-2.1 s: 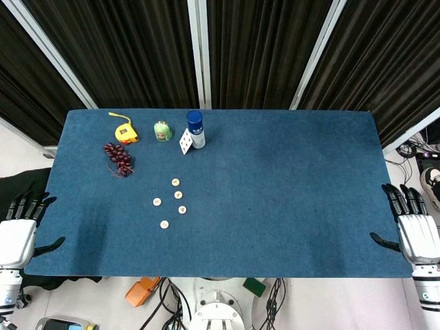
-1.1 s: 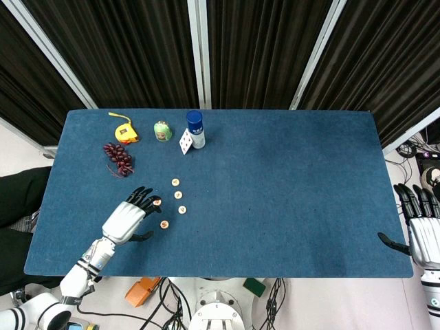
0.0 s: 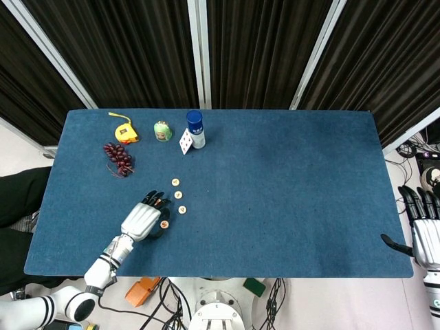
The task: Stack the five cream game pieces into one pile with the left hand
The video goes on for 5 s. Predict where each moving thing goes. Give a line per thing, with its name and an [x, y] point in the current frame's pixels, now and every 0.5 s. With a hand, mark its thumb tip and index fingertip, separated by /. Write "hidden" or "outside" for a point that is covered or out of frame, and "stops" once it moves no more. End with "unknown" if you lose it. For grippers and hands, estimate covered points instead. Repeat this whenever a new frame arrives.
round cream game piece: [164, 224] [164, 224] [159, 209] [155, 200] [154, 200] [155, 201] [156, 201] [156, 201] hidden hidden hidden
left robot hand: [163, 229]/[166, 219] [163, 229]/[166, 219] [157, 214]/[160, 204] [154, 206]/[156, 195] [153, 205]/[155, 195] [154, 206]/[156, 196] [155, 207]/[158, 196] [166, 209]/[169, 198] [181, 214]/[184, 203] [181, 214]/[184, 205] [174, 210]/[176, 200]
right robot hand: [382, 234]/[399, 187] [382, 234]/[399, 186] [382, 234]/[399, 186] [382, 234]/[401, 186] [384, 234]/[402, 187] [384, 234]/[402, 187] [384, 234]/[403, 187] [385, 234]/[404, 187] [386, 235]/[406, 188] stops

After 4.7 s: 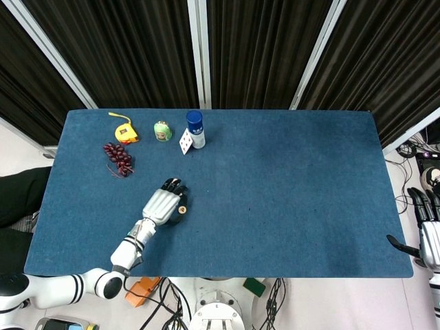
round cream game piece: [182, 210] [170, 202] [161, 199] [158, 200] [157, 200] [156, 200] [155, 200] hidden hidden hidden hidden
left robot hand: [181, 214]/[184, 205] [169, 208]/[171, 198] [161, 204]/[162, 194] [158, 206]/[159, 195] [156, 206]/[157, 195] [155, 206]/[156, 195] [155, 206]/[157, 196] [170, 205]/[172, 193] [179, 201]/[181, 190] [178, 200]/[179, 190] [175, 199]/[176, 189]

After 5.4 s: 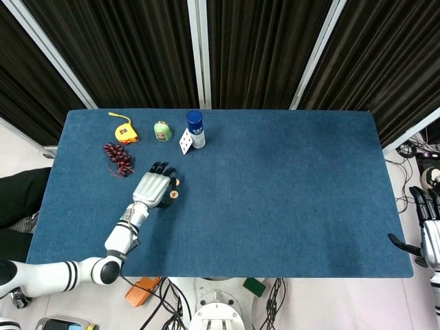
round cream game piece: [174, 195] [156, 198] [155, 199] [154, 199] [153, 199] [153, 199] hidden hidden hidden hidden hidden
left robot hand: [172, 199]/[173, 189] [155, 203]/[155, 193] [154, 205]/[153, 194] [153, 205]/[152, 194] [153, 205]/[152, 195] [160, 202]/[160, 191] [170, 194]/[171, 182] [176, 186]/[177, 175] [175, 187]/[175, 177] stops

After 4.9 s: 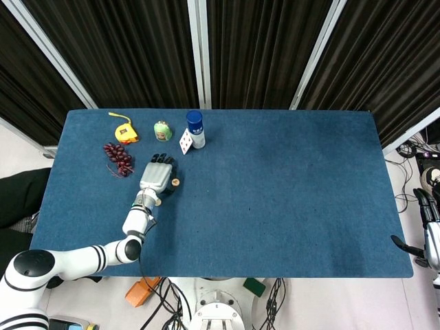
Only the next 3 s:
round cream game piece: [175, 182] [166, 187] [156, 198] [151, 200] stops
left robot hand: [174, 187]/[175, 177] [164, 193]/[165, 183] [155, 203]/[156, 193] [149, 206]/[150, 195] stops

